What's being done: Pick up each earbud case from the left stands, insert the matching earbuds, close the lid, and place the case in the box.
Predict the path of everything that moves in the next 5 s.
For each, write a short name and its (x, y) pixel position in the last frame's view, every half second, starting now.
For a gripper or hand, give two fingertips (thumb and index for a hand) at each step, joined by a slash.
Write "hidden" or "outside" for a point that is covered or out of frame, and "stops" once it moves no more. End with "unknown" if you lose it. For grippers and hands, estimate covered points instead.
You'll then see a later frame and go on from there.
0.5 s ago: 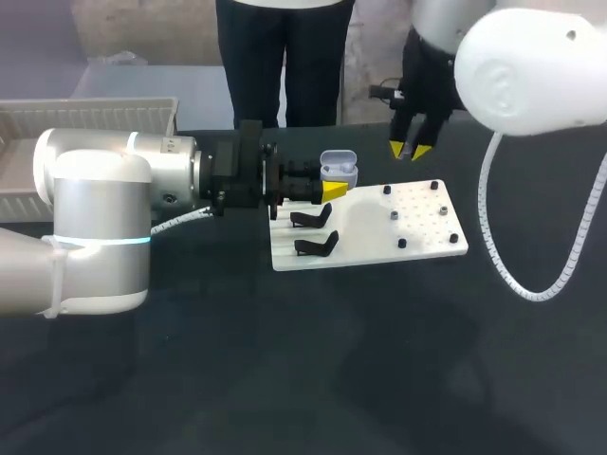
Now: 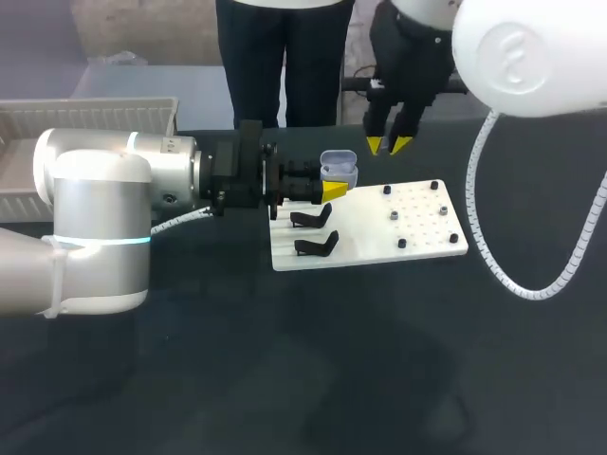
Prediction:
lavender earbud: (385, 144) (361, 145) (336, 146) (326, 147) (331, 151) (335, 155) (335, 158) (336, 161) (336, 163) stops
robot's right gripper: (378, 149)/(390, 149) (342, 152)/(354, 151) (321, 152)/(332, 150) (319, 151)/(331, 149) (323, 153)/(335, 150) (331, 157)/(342, 155) (329, 159)/(340, 157) (329, 161)/(339, 158) stops

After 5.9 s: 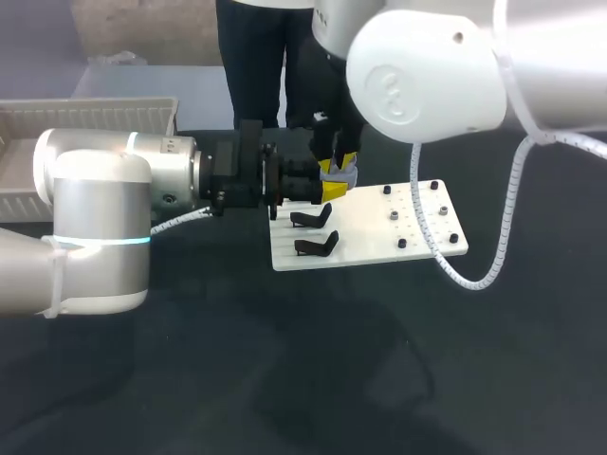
lavender earbud case: (339, 172) (339, 172) (339, 172) (339, 172) (339, 172) (339, 172) (339, 172) (339, 175) (329, 162) (246, 118) (138, 115)
hand on the left: outside outside outside outside outside outside outside outside outside (298, 140)/(268, 166) (297, 168)/(266, 194)
hand on the right: outside outside outside outside outside outside outside outside outside (424, 162)/(452, 187) (428, 178)/(450, 195)
robot's left gripper: (344, 175)/(346, 186) (344, 175)/(346, 186) (345, 175)/(346, 186) (345, 175)/(346, 186) (345, 175)/(346, 186) (345, 175)/(346, 186) (345, 175)/(346, 186) (345, 175)/(346, 186) (343, 171)/(344, 182) (256, 113)/(259, 126) (136, 111)/(142, 123)
robot's right gripper: (328, 168)/(338, 165) (327, 168)/(338, 166) (326, 170)/(340, 166) (323, 170)/(341, 165) (320, 154)/(338, 149) (336, 125)/(358, 123) (340, 145)/(361, 144) (345, 156)/(367, 155) (347, 132)/(381, 134) (376, 144)/(439, 152) (388, 183)/(453, 196)

